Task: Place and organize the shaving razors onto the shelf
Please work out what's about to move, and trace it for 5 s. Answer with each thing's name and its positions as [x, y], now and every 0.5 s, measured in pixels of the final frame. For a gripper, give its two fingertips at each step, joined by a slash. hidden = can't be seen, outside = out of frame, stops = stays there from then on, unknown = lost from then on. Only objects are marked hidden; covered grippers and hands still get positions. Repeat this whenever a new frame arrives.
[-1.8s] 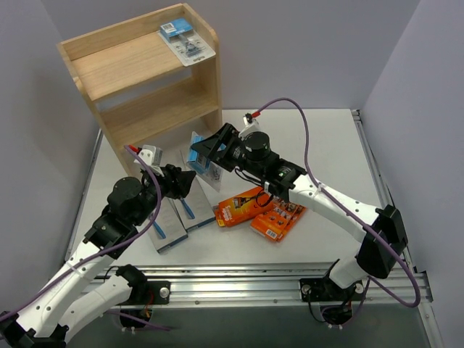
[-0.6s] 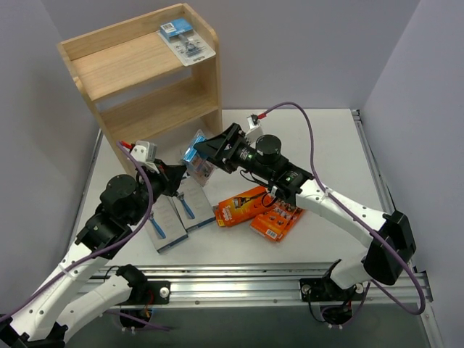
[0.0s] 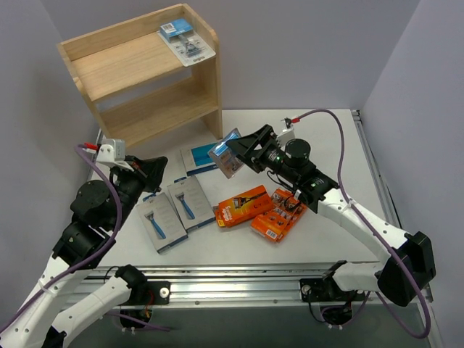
blue and clear razor blister pack: [227, 153] [225, 160] [219, 175] [215, 187] [215, 187] [215, 187] [215, 186] [207, 186] [204, 182] [204, 181] [209, 197]
robot's left gripper: [165, 157]/[165, 157] [178, 164]/[196, 170] [191, 164]/[209, 172] [162, 161]/[185, 170] [145, 175]/[170, 182] [138, 175]/[165, 181] [138, 175]/[165, 181] [138, 175]/[165, 181] [138, 176]/[165, 182] [138, 176]/[166, 182] [160, 177]/[185, 189]
robot's right gripper: [228, 142]/[236, 152] [224, 146]/[233, 158] [219, 149]/[227, 160] [241, 155]/[249, 156] [236, 168]/[245, 164] [239, 179]/[250, 179] [232, 182]/[240, 185] [231, 185]/[233, 186] [227, 176]/[228, 177] [223, 171]/[224, 171] [229, 200]/[230, 200]

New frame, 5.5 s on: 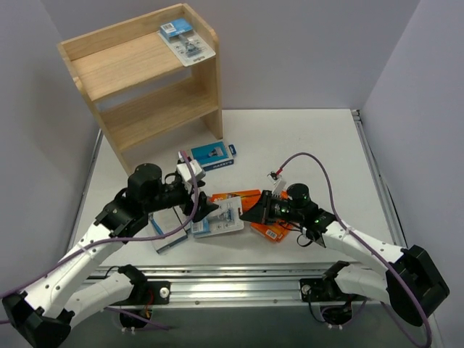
blue and clear razor blister pack: [217, 217] [222, 225] [223, 226] [223, 229] [225, 230] [225, 228] [224, 224] [225, 219] [224, 212] [219, 166] [205, 97]
robot's left gripper: [205, 184]/[218, 205] [223, 197]/[228, 218] [231, 204]/[232, 222] [235, 210]/[235, 216] [236, 212]/[236, 214] [235, 210]/[235, 212] [236, 206]/[236, 208] [236, 202]/[237, 204] [229, 178]/[236, 193] [173, 128]/[198, 150] [123, 152]/[155, 161]
robot's right gripper: [241, 217]/[242, 217] [245, 223]/[246, 223] [245, 226]/[246, 225] [246, 226]/[247, 226] [246, 223]/[251, 218] [244, 219]/[248, 215] [242, 223]/[243, 221] [241, 221]/[243, 219] [239, 211]/[241, 211] [237, 186]/[239, 186] [227, 101]/[229, 102]

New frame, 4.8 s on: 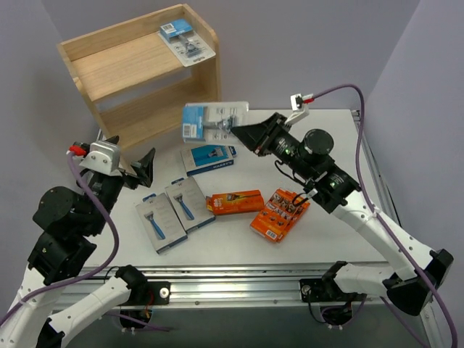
blue and clear razor blister pack: [215, 123] [192, 57] [189, 37] [191, 39] [191, 40] [191, 42] [190, 43] [189, 45] stops
robot's left gripper: [121, 135]/[155, 147] [120, 175]/[151, 180] [122, 184]/[151, 191] [122, 184]/[151, 191] [123, 184]/[152, 191] [123, 184]/[152, 192] [125, 184]/[153, 192] stops
robot's right gripper: [233, 128]/[235, 128] [203, 62]/[206, 64] [194, 47]/[196, 49] [200, 48]/[201, 51] [197, 48]/[200, 54] [196, 43]/[202, 54] [197, 48]/[199, 52] [200, 43]/[202, 47] [201, 44]/[204, 52] [203, 39]/[207, 53] [202, 39]/[208, 54]

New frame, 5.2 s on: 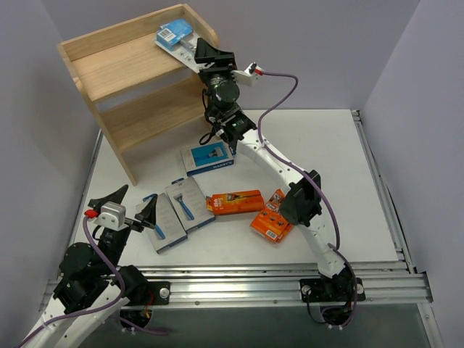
blue and clear razor blister pack: [186, 47] [186, 51] [186, 54] [185, 63] [183, 82] [176, 91] [172, 108] [170, 122] [169, 124] [173, 126] [176, 126]
robot's left gripper: [128, 184]/[156, 193] [129, 184]/[157, 193] [131, 184]/[158, 193] [132, 184]/[159, 193] [134, 163]/[163, 173] [159, 150]/[181, 157] [174, 133]/[187, 138] [179, 134]/[189, 139] [182, 150]/[193, 155] [184, 148]/[195, 152] [182, 145]/[190, 149]
robot's right gripper: [201, 39]/[207, 54] [201, 34]/[207, 49] [203, 51]/[204, 54] [205, 56]/[206, 59] [203, 76]/[205, 78] [202, 86]/[203, 87] [201, 105]/[200, 105] [198, 110]/[198, 110] [197, 112]/[197, 112] [198, 119]/[197, 120] [204, 124]/[203, 125]

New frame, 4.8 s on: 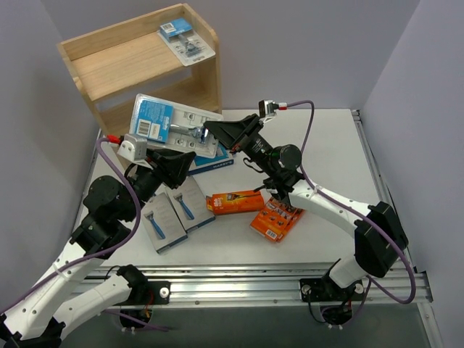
blue and clear razor blister pack: [175, 127] [181, 120] [180, 131] [178, 142] [186, 128] [192, 116] [194, 115] [194, 116] [194, 116] [195, 114] [196, 109]
robot's left gripper: [184, 146]/[193, 150] [180, 145]/[180, 145] [175, 133]/[175, 133] [157, 138]/[174, 143] [168, 158]/[184, 160] [176, 154]/[192, 155] [168, 140]/[182, 140] [174, 145]/[186, 142] [181, 147]/[185, 145] [183, 146]/[185, 145] [186, 143]/[187, 143]
robot's right gripper: [204, 124]/[203, 124] [205, 129]/[204, 130] [192, 158]/[192, 158] [194, 159]/[194, 159] [199, 145]/[199, 145] [205, 135]/[204, 136] [206, 133]/[205, 134] [206, 133]/[205, 134] [204, 133]/[204, 134] [205, 133]/[205, 134] [209, 128]/[208, 132]

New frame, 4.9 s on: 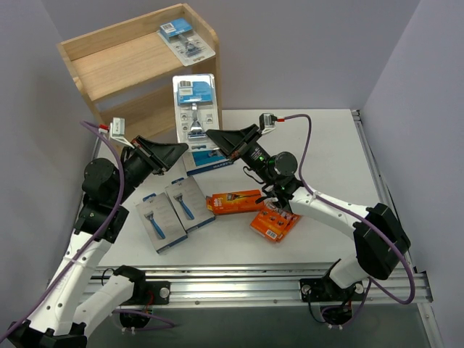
blue and clear razor blister pack: [196, 112] [194, 100] [180, 62] [175, 36] [178, 32] [184, 36] [188, 36] [187, 35] [186, 37] stops
robot's left gripper: [185, 144]/[186, 144] [182, 131]/[183, 130] [171, 94]/[172, 94] [171, 64]/[172, 63] [179, 54]/[179, 52] [184, 57]/[184, 55] [186, 56]/[186, 54] [185, 52]/[183, 42] [185, 52]/[181, 32] [182, 58]/[184, 37] [180, 62]/[186, 42]
robot's right gripper: [207, 131]/[206, 132] [223, 126]/[221, 131] [254, 134]/[250, 138] [285, 159]/[279, 155] [284, 175]/[280, 172] [282, 175]/[278, 173] [279, 176]/[277, 174] [279, 177]/[277, 175] [279, 177]/[276, 176] [278, 180]/[276, 180] [278, 181]/[276, 180]

